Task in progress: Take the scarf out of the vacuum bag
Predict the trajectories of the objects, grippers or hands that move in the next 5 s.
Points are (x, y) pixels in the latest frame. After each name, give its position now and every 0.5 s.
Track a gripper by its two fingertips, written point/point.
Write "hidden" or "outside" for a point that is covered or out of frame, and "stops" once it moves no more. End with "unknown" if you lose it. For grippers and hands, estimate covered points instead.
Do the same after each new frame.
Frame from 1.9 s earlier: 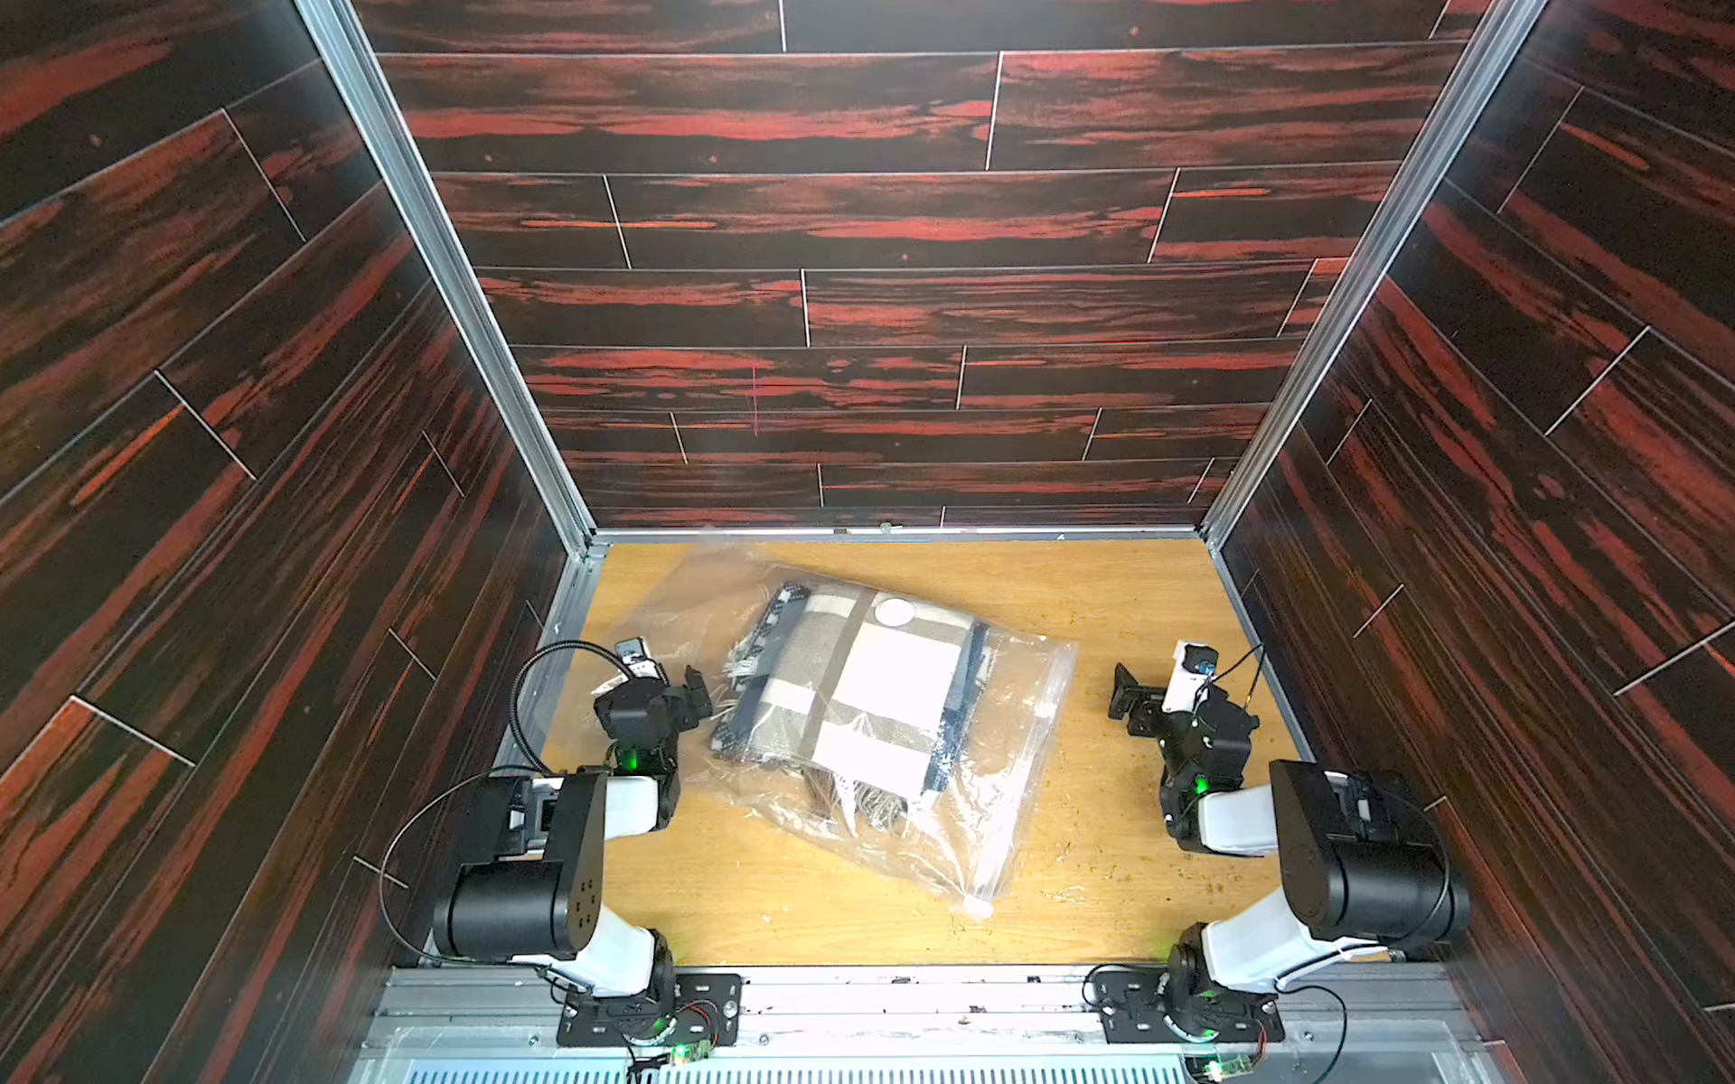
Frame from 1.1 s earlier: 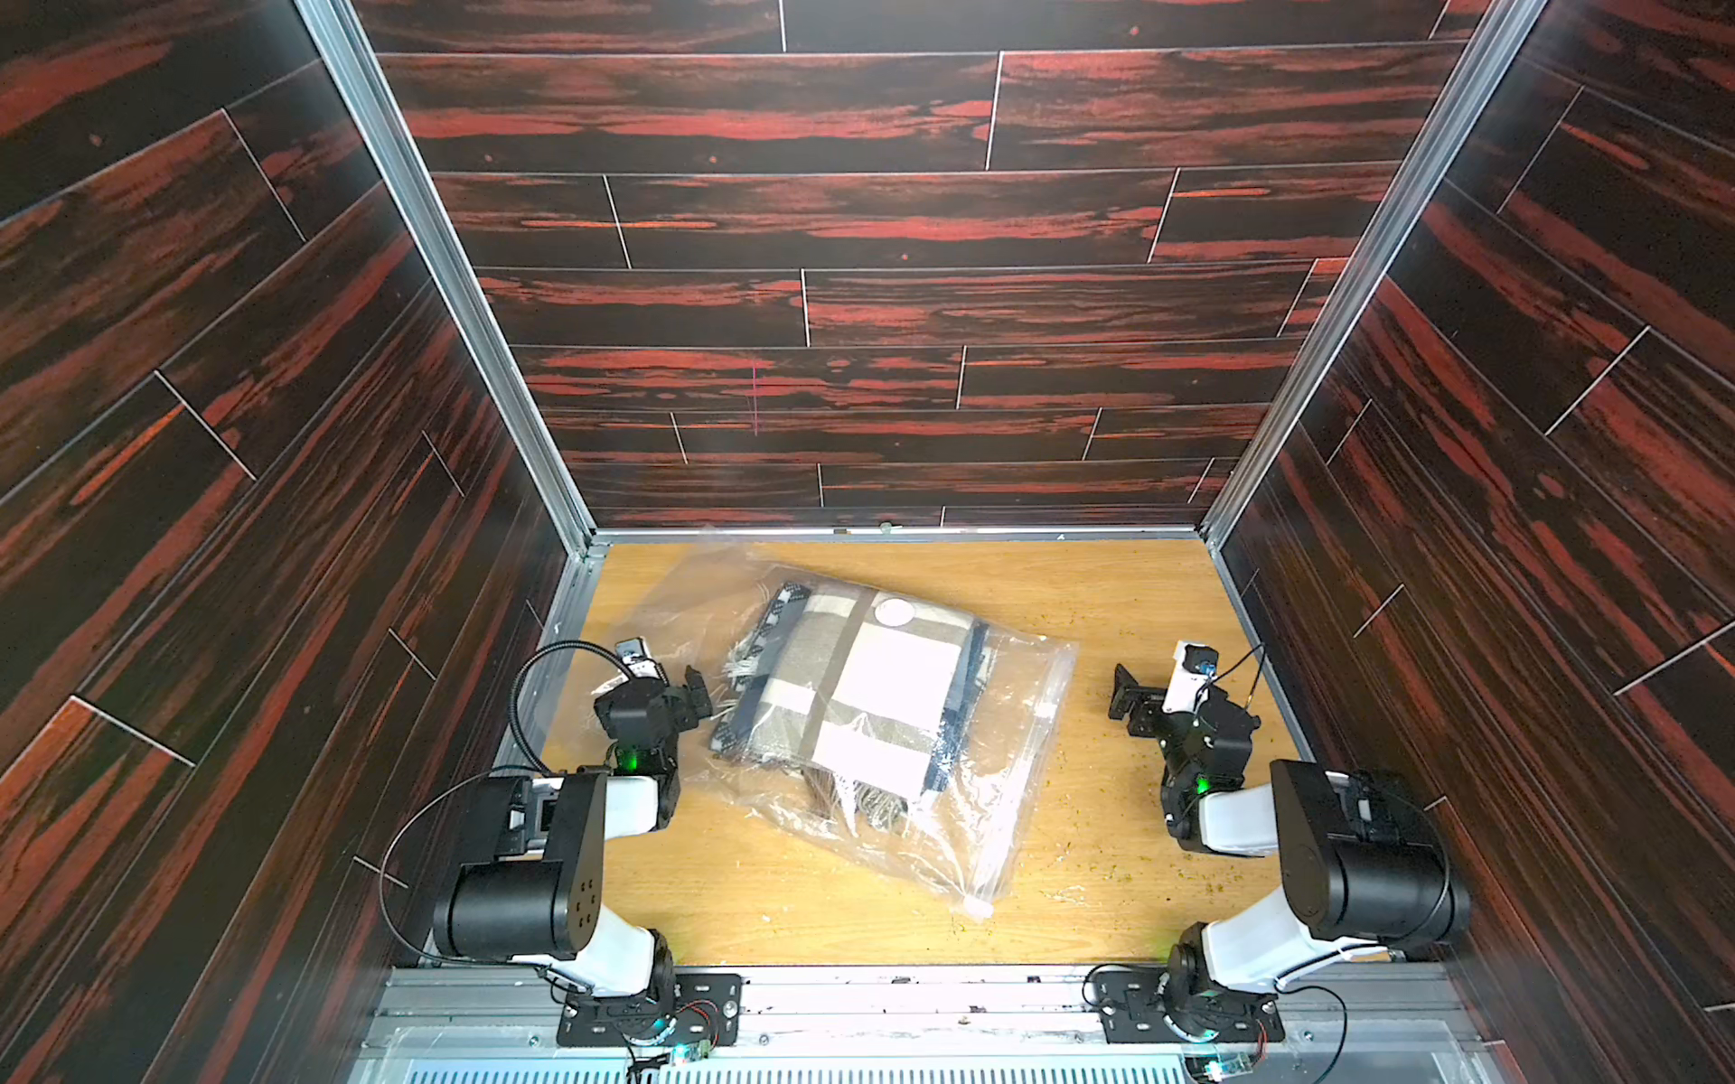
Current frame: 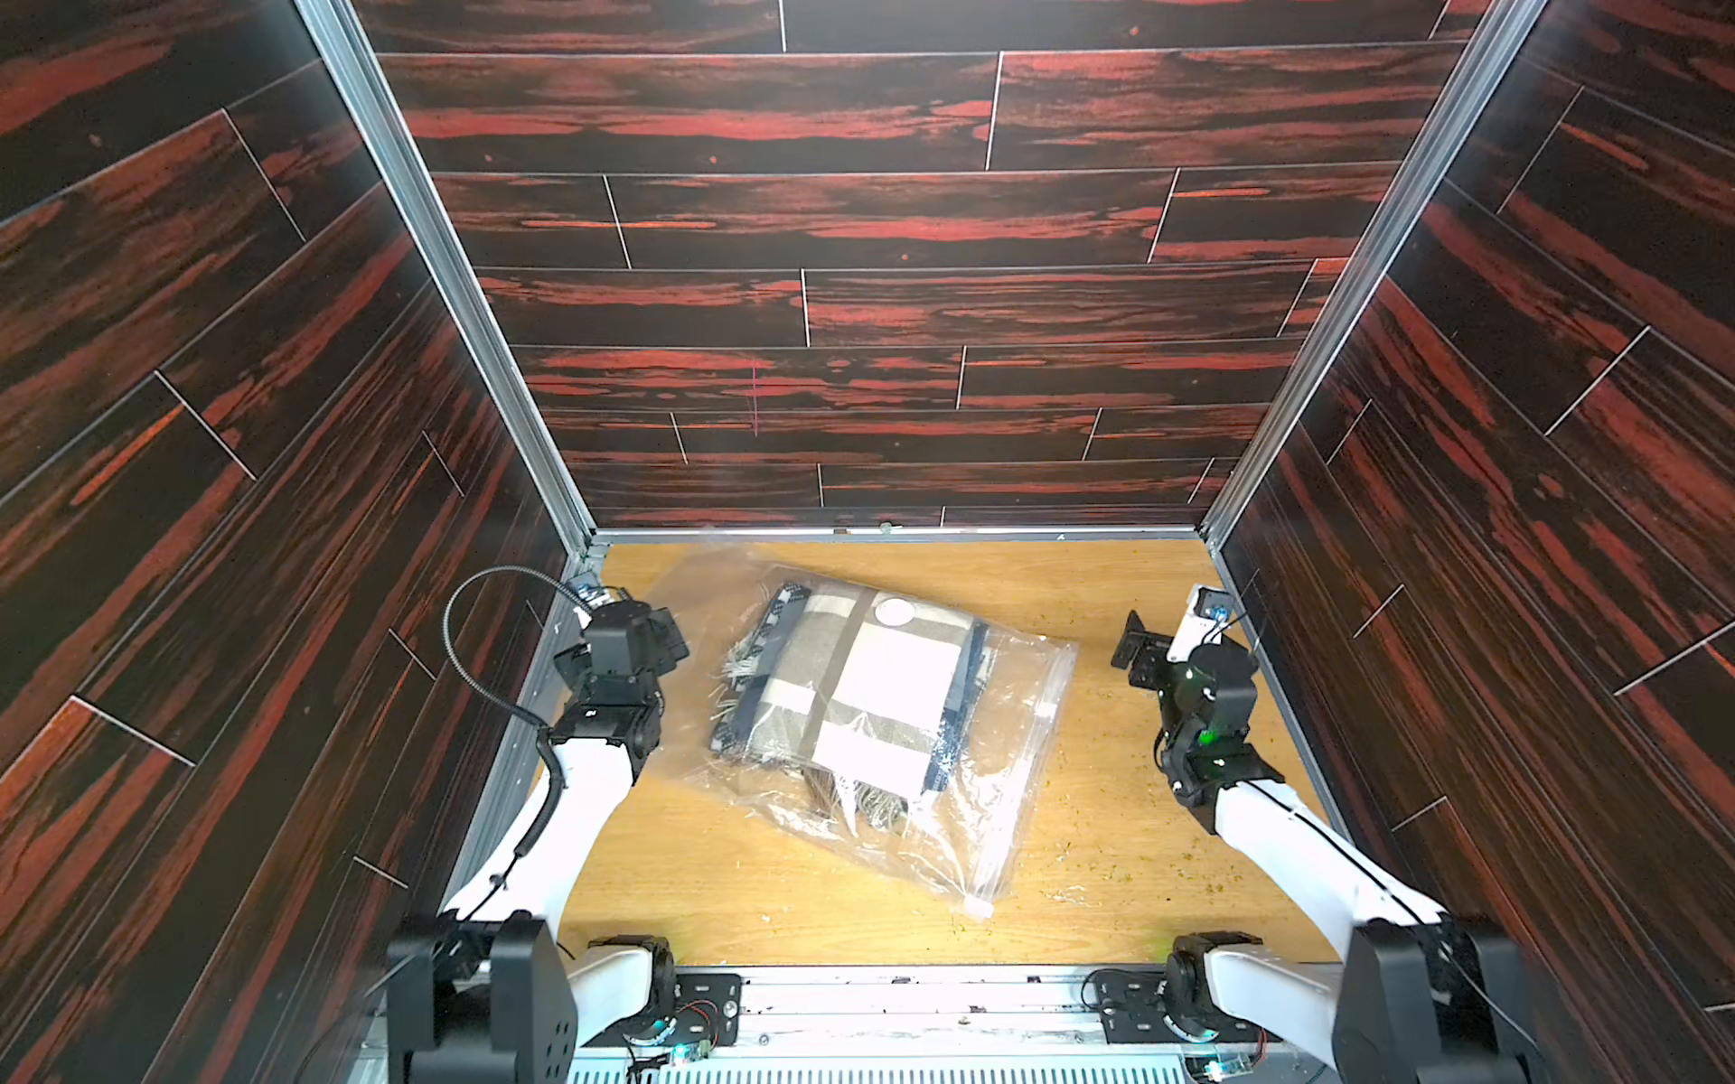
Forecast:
clear plastic vacuum bag: (827, 713) (827, 713) (827, 713) (827, 713) (827, 713) (827, 713) (827, 713) (825, 710) (819, 702) (808, 693) (799, 688)
robot's left gripper: (587, 647)/(655, 617) (672, 629)/(747, 612) (779, 658)/(858, 661) (909, 716)/(984, 743) (996, 748)/(1067, 795) (988, 742)/(1032, 781) (1001, 759)/(1003, 760) (985, 747)/(986, 748) (957, 710)/(958, 711) (916, 692)/(917, 692) (903, 689)/(904, 690)
robot's right gripper: (1131, 615)/(1204, 629) (1133, 641)/(1208, 660) (1109, 690)/(1180, 710) (1139, 694)/(1204, 727) (1151, 688)/(1192, 734) (1171, 695)/(1195, 747) (1171, 693)/(1192, 744) (1146, 699)/(1167, 742) (1084, 724)/(1108, 750) (995, 755)/(1020, 763) (944, 723)/(969, 728)

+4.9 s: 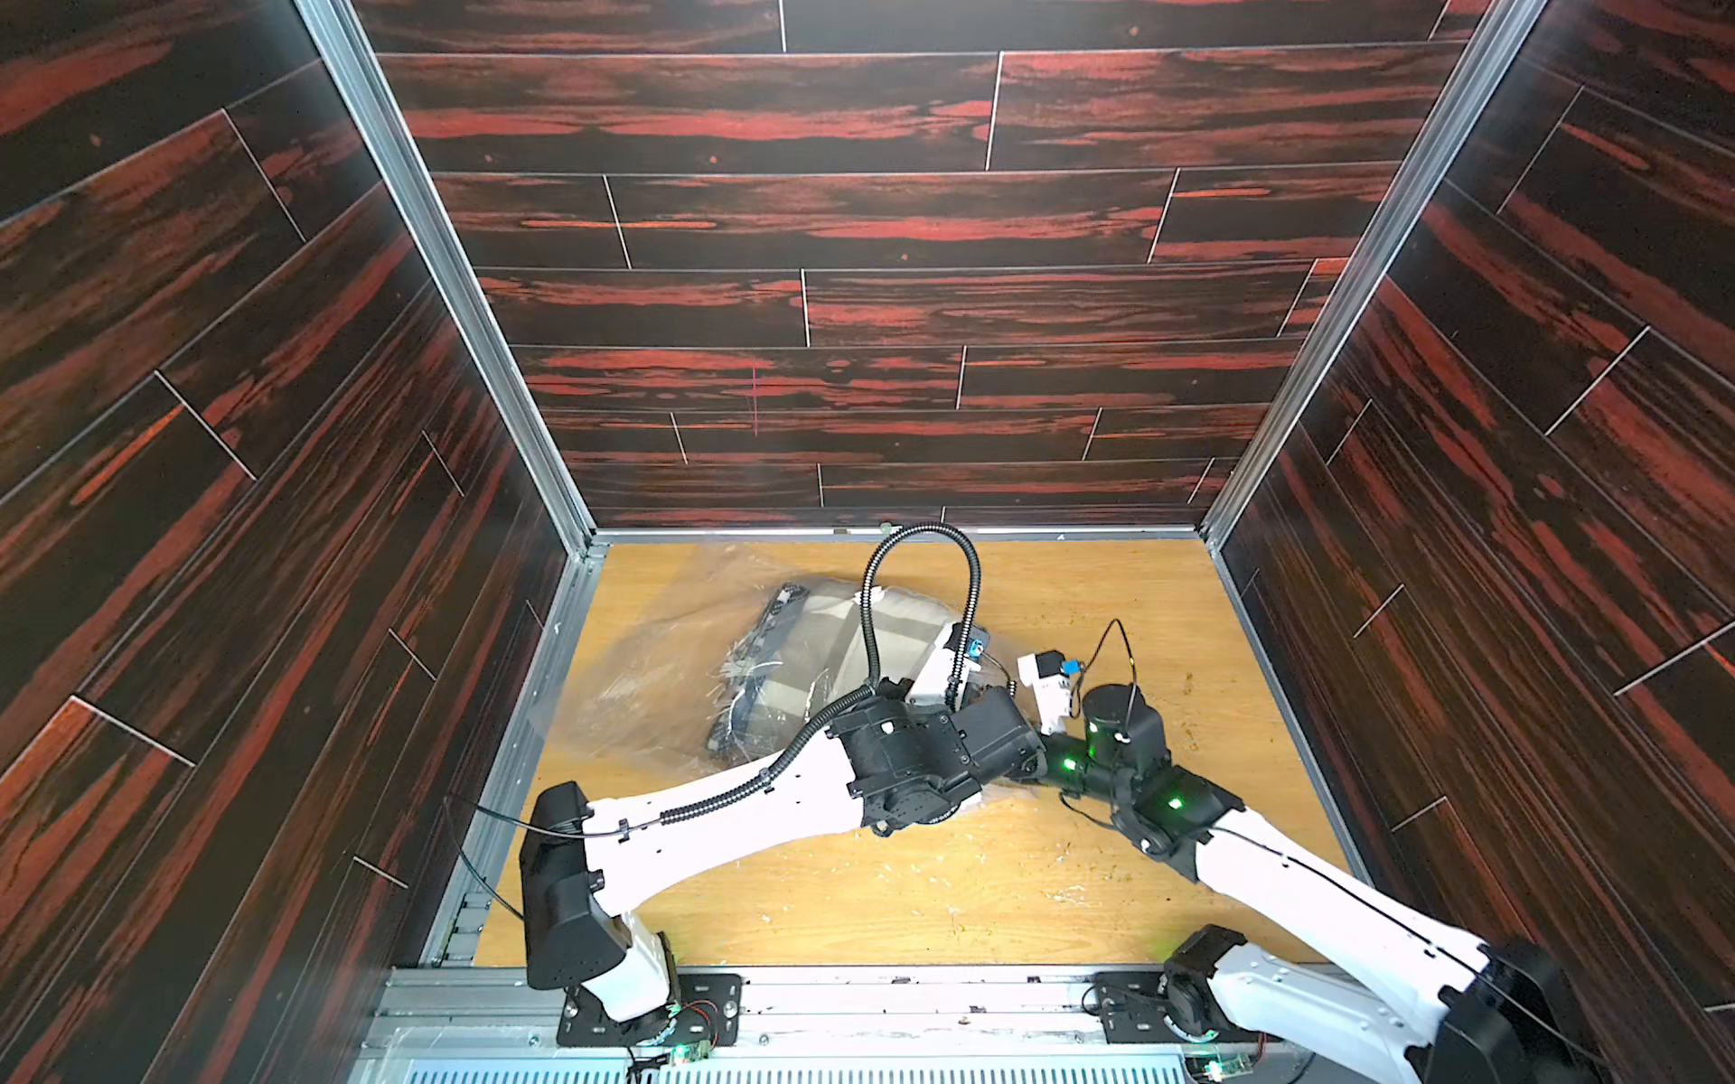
beige plaid scarf: (859, 688) (859, 688) (859, 688) (859, 688) (859, 688) (859, 686) (862, 683) (870, 685) (882, 689) (901, 698) (932, 710)
robot's left gripper: (904, 686)/(905, 687) (902, 694)/(904, 694) (901, 694)/(902, 695) (896, 693)/(898, 693) (891, 692)/(892, 692) (885, 691)/(887, 692) (879, 686)/(881, 687) (876, 684)/(877, 685) stops
robot's right gripper: (950, 733)/(976, 738) (932, 710)/(954, 715) (921, 693)/(942, 698) (923, 686)/(944, 692) (917, 685)/(938, 693) (908, 677)/(915, 680) (915, 676)/(916, 676) (922, 668)/(923, 668) (939, 688)/(940, 688) (960, 715)/(962, 715) (1011, 739)/(1012, 740)

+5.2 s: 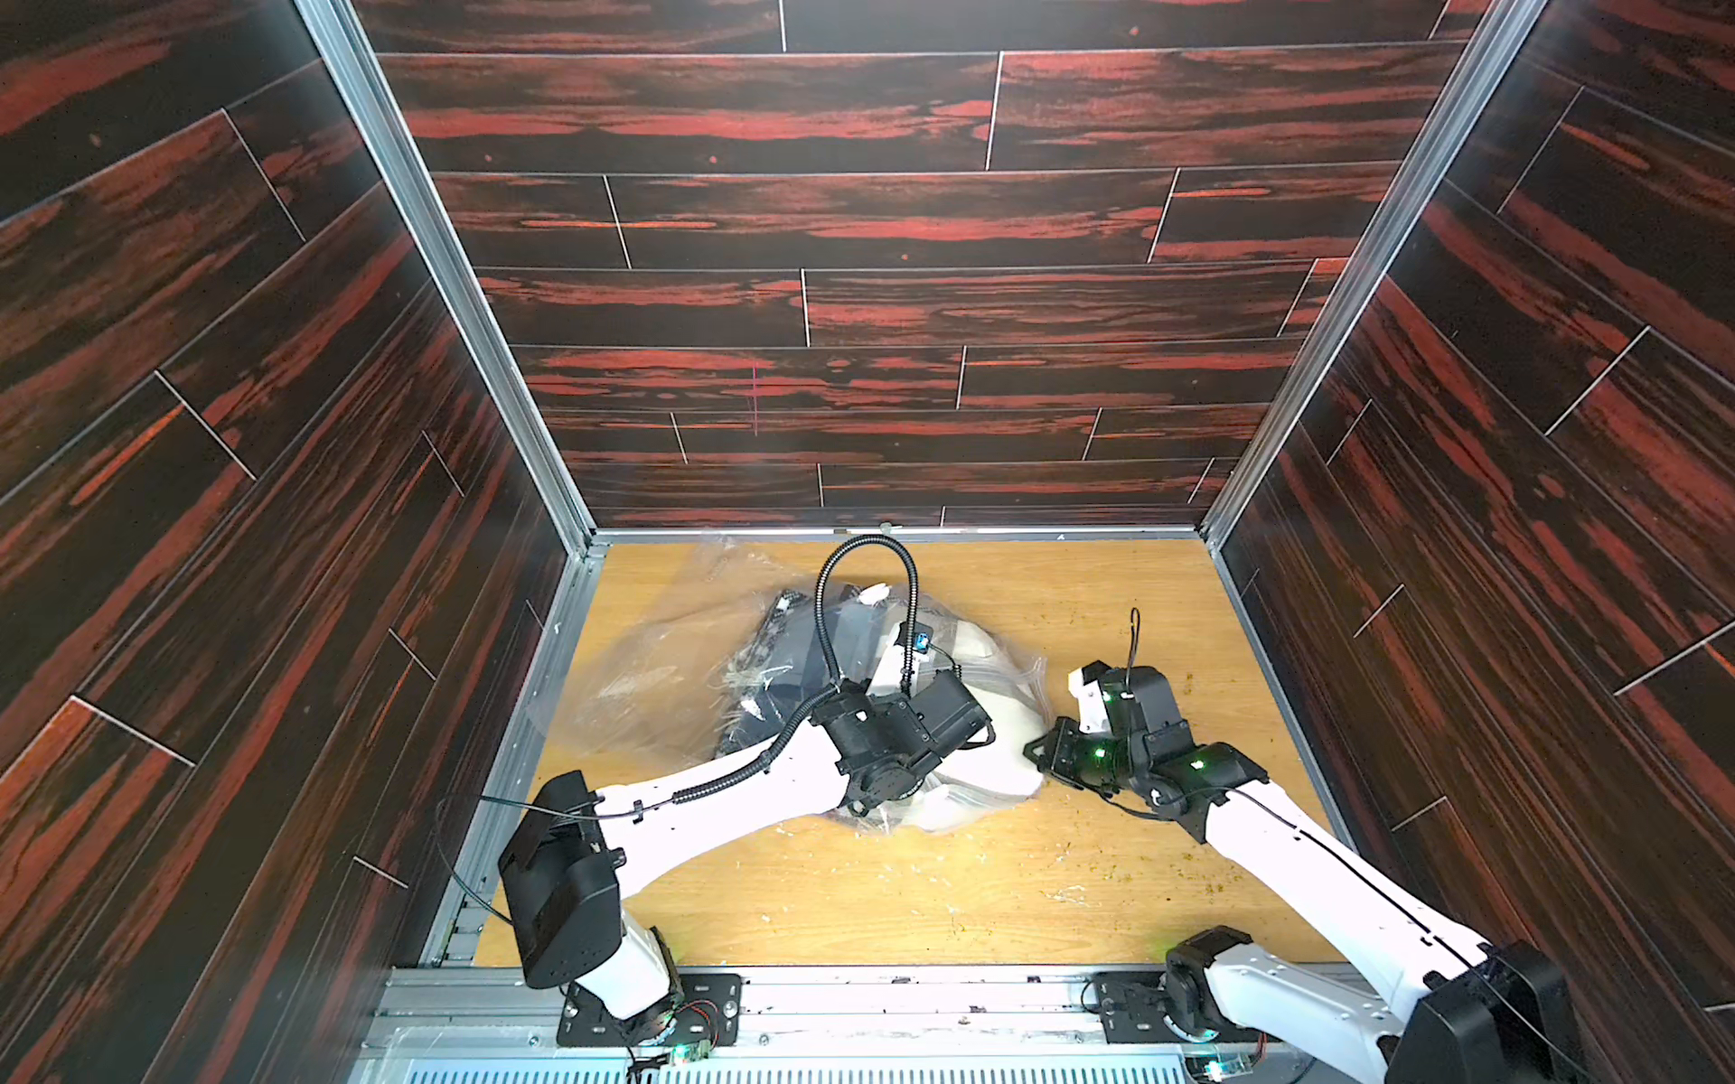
beige plaid scarf: (946, 715) (971, 726) (1015, 733) (1060, 737) (1104, 734) (1144, 727) (1151, 656) (1144, 656) (1144, 669) (1151, 658) (1151, 646)
robot's left gripper: (862, 687)/(864, 687) (854, 683)/(855, 684) (853, 681)/(854, 682) (848, 680)/(849, 680) (842, 677)/(843, 678) (836, 678)/(838, 679) (829, 673)/(830, 673) stops
robot's right gripper: (1027, 751)/(1029, 752) (1065, 747)/(1067, 748) (1107, 719)/(1109, 720) (1157, 726)/(1158, 728) (1205, 707)/(1207, 709) (1202, 682)/(1204, 684) (1200, 577)/(1201, 579) (1189, 619)/(1190, 620) (1190, 661)/(1191, 663) (1205, 617)/(1206, 619) (1197, 623)/(1198, 625)

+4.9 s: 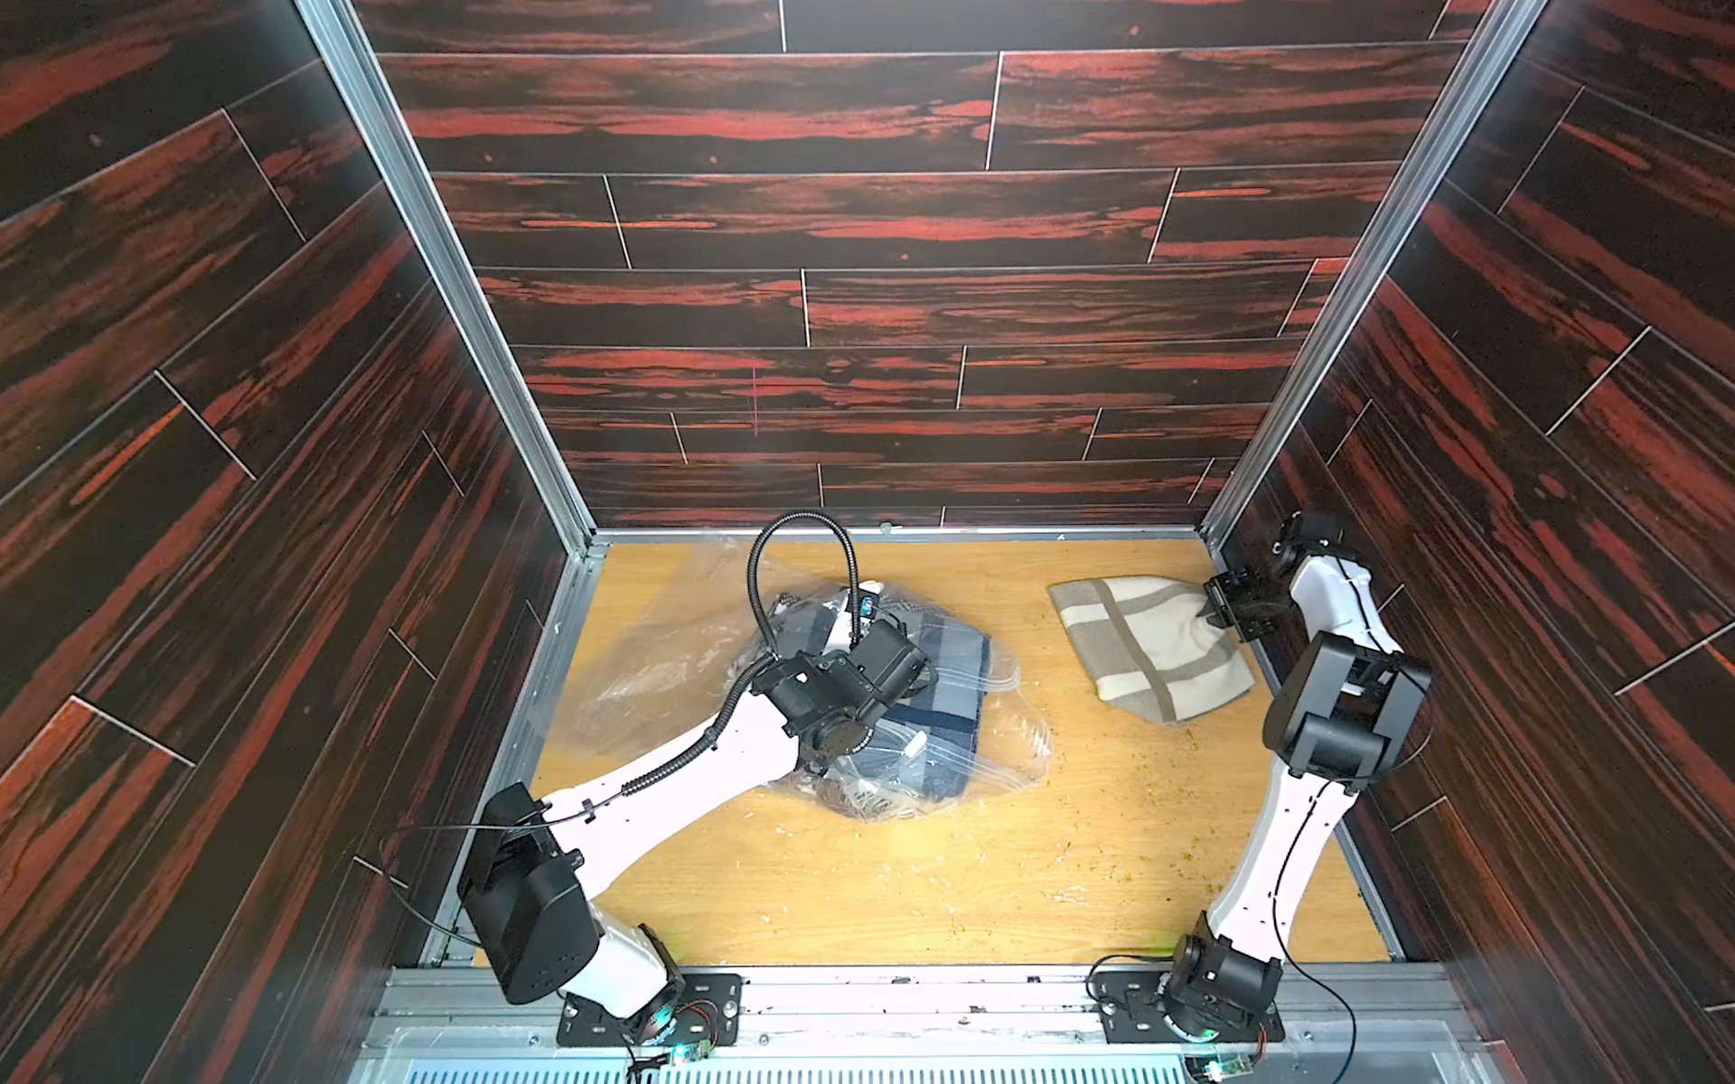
robot's left gripper: (823, 669)/(825, 669) (823, 669)/(825, 670) (823, 670)/(825, 670) (821, 673)/(822, 674) (835, 676)/(837, 677) (882, 671)/(883, 671) (915, 652)/(917, 653) (950, 683)/(951, 684) stops
robot's right gripper: (1203, 616)/(1204, 618) (1185, 612)/(1202, 650) (1190, 582)/(1238, 627) (1123, 604)/(1183, 639) (1041, 646)/(1096, 667) (1023, 716)/(1059, 733) (1001, 735)/(1019, 747) (983, 713)/(999, 725) (975, 679)/(989, 689) (972, 671)/(988, 682) (960, 664)/(976, 674)

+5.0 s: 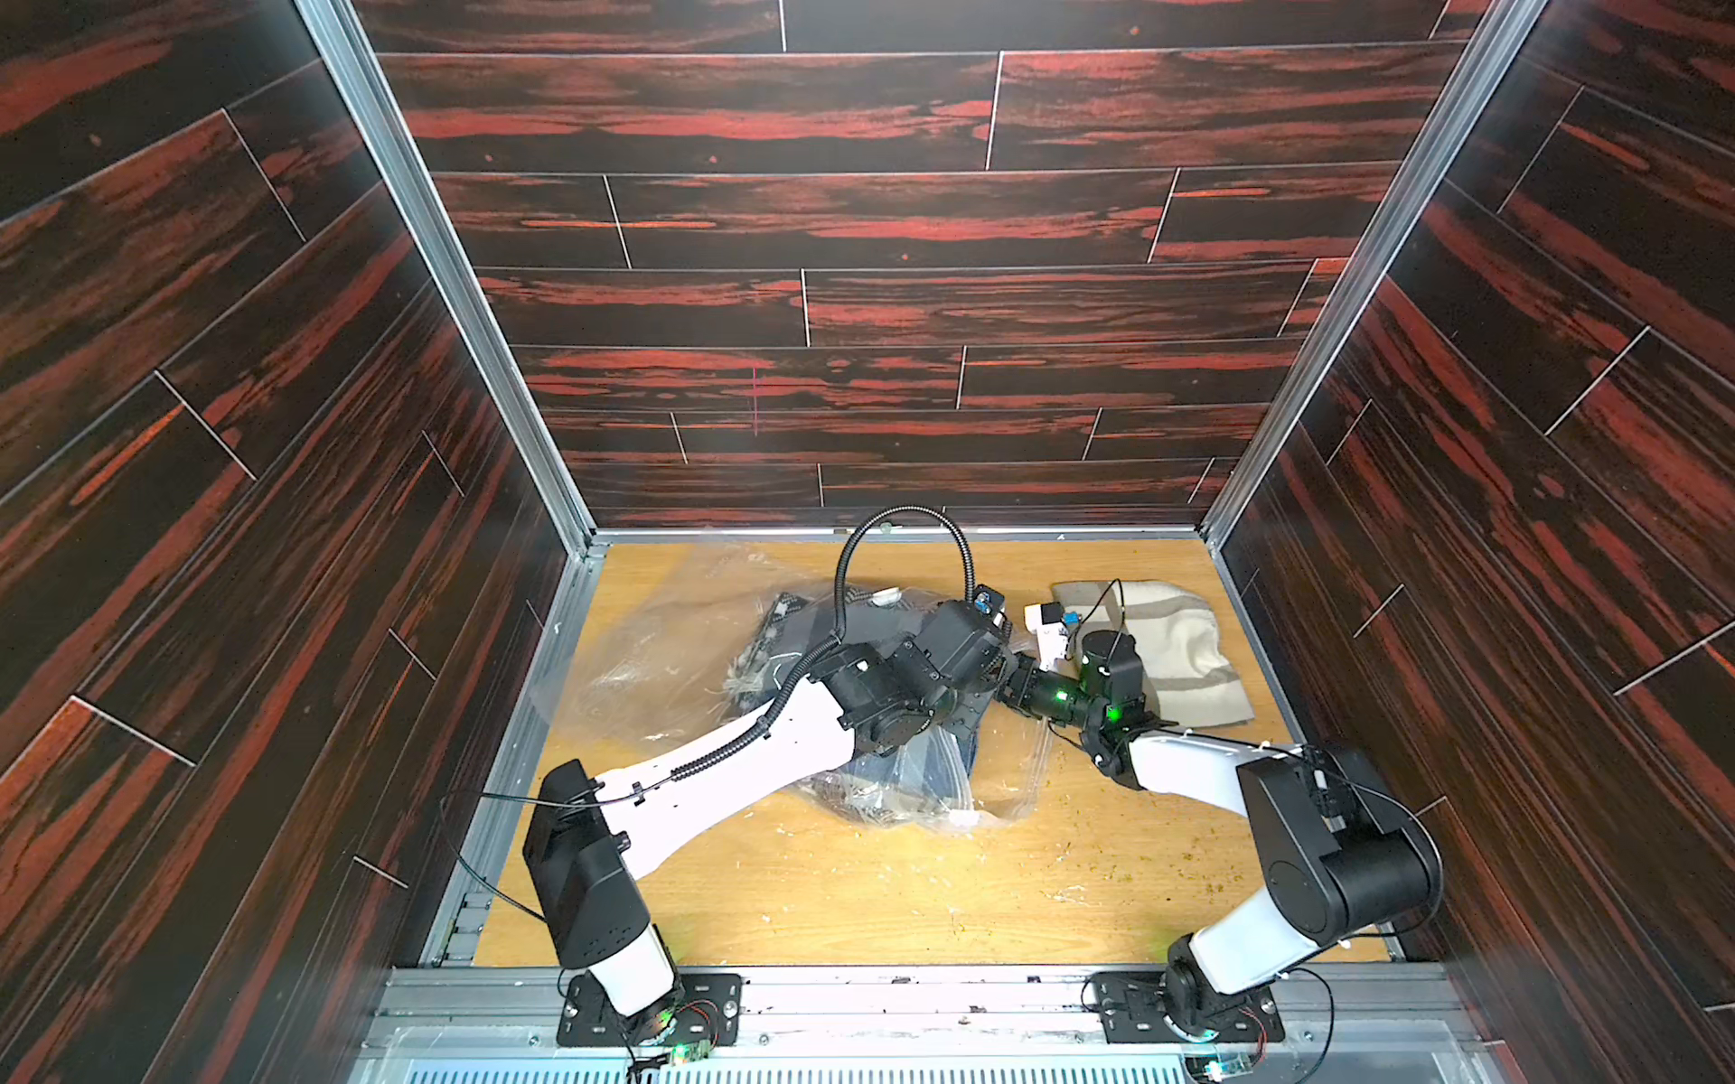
robot's left gripper: (962, 679)/(964, 680) (962, 678)/(964, 679) (962, 677)/(963, 677) (959, 674)/(961, 675) (957, 672)/(959, 673) (957, 670)/(958, 671) (955, 667)/(957, 668) (932, 644)/(933, 644) (920, 642)/(922, 643) stops
robot's right gripper: (960, 664)/(976, 674) (943, 673)/(958, 679) (943, 682)/(951, 685) (936, 689)/(946, 692) (921, 697)/(949, 706) (926, 706)/(943, 711) (928, 686)/(930, 686) (926, 676)/(929, 676) (948, 682)/(950, 682) (964, 672)/(967, 672) (948, 660)/(969, 663)

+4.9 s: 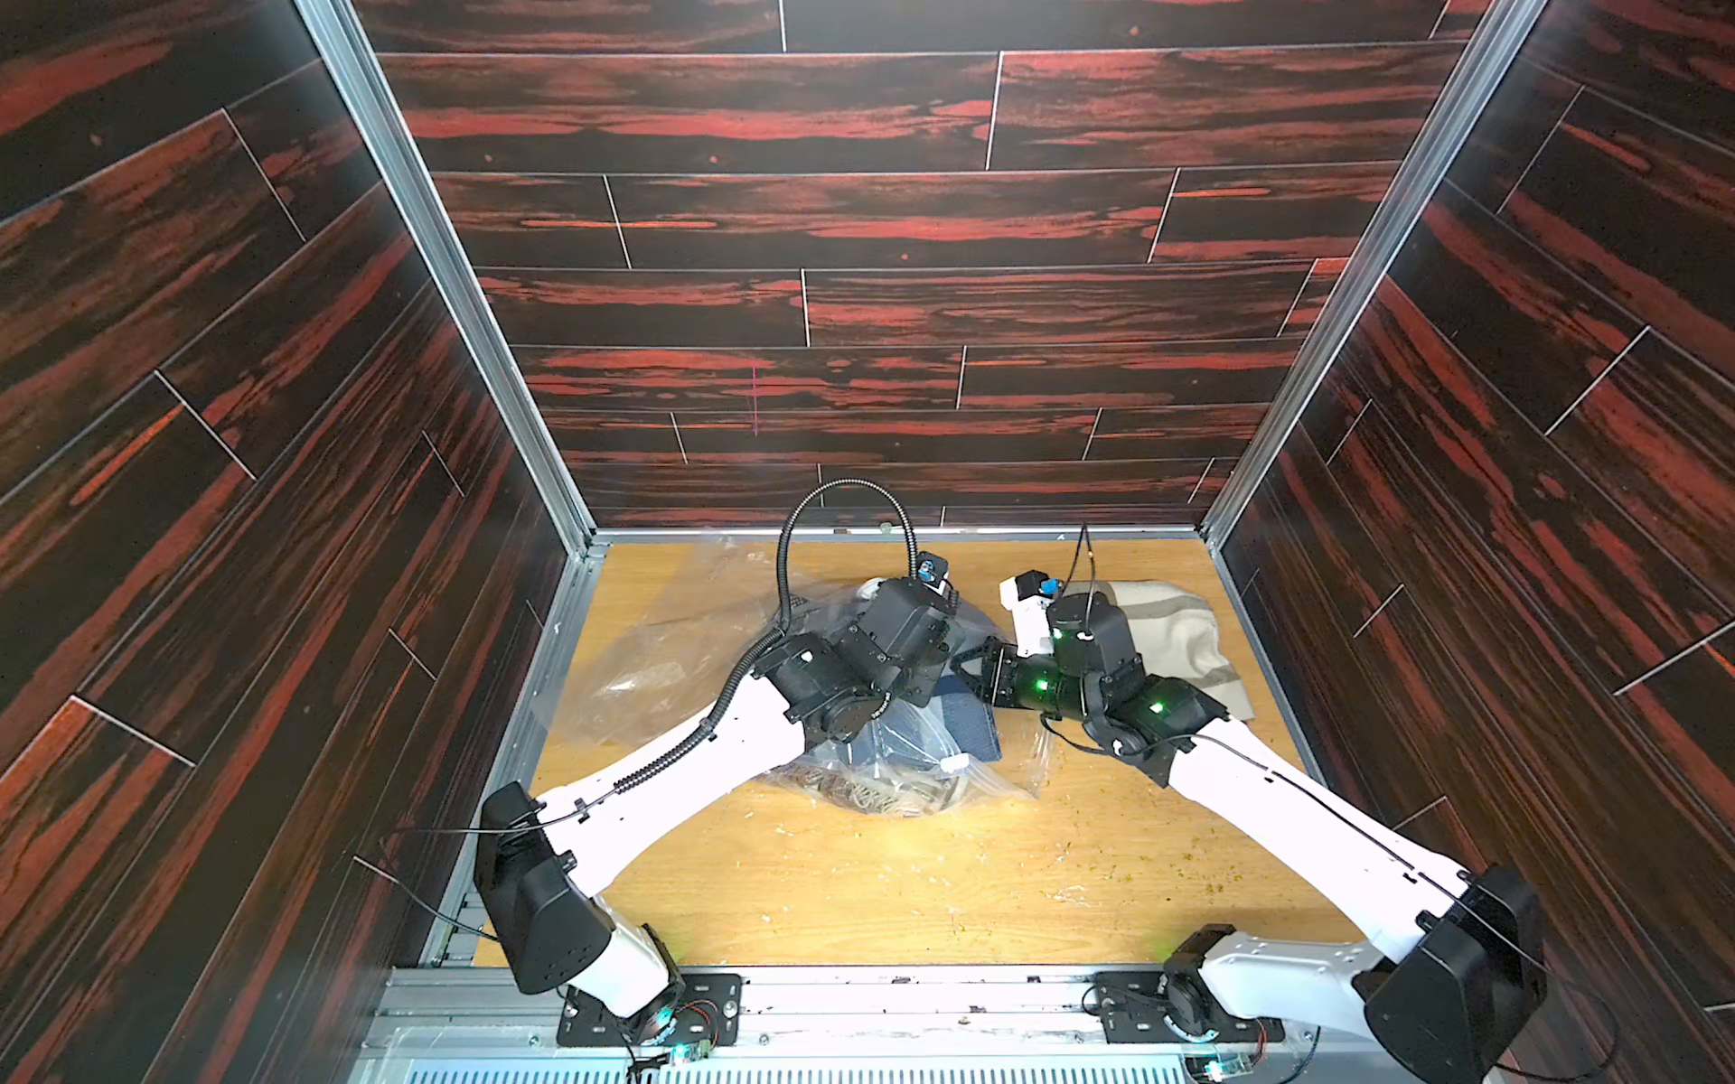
clear plastic vacuum bag: (800, 677) (800, 677) (803, 680) (811, 686) (815, 692) (818, 698) (815, 696) (809, 689) (801, 682) (780, 671) (766, 665)
robot's left gripper: (912, 640)/(914, 641) (913, 637)/(915, 637) (920, 640)/(921, 640) (950, 704)/(951, 705) (964, 740)/(965, 741) (961, 738)/(962, 739) (955, 731)/(957, 732) (918, 687)/(919, 688) (893, 669)/(895, 669) (823, 625)/(825, 625) (786, 604)/(787, 605)
robot's right gripper: (952, 662)/(966, 664) (945, 660)/(977, 663) (978, 714)/(1017, 719) (989, 739)/(1025, 752) (977, 764)/(1005, 778) (965, 768)/(977, 775) (961, 745)/(962, 745) (967, 729)/(969, 729) (1017, 704)/(1019, 704) (999, 684)/(1001, 684) (961, 647)/(963, 647)

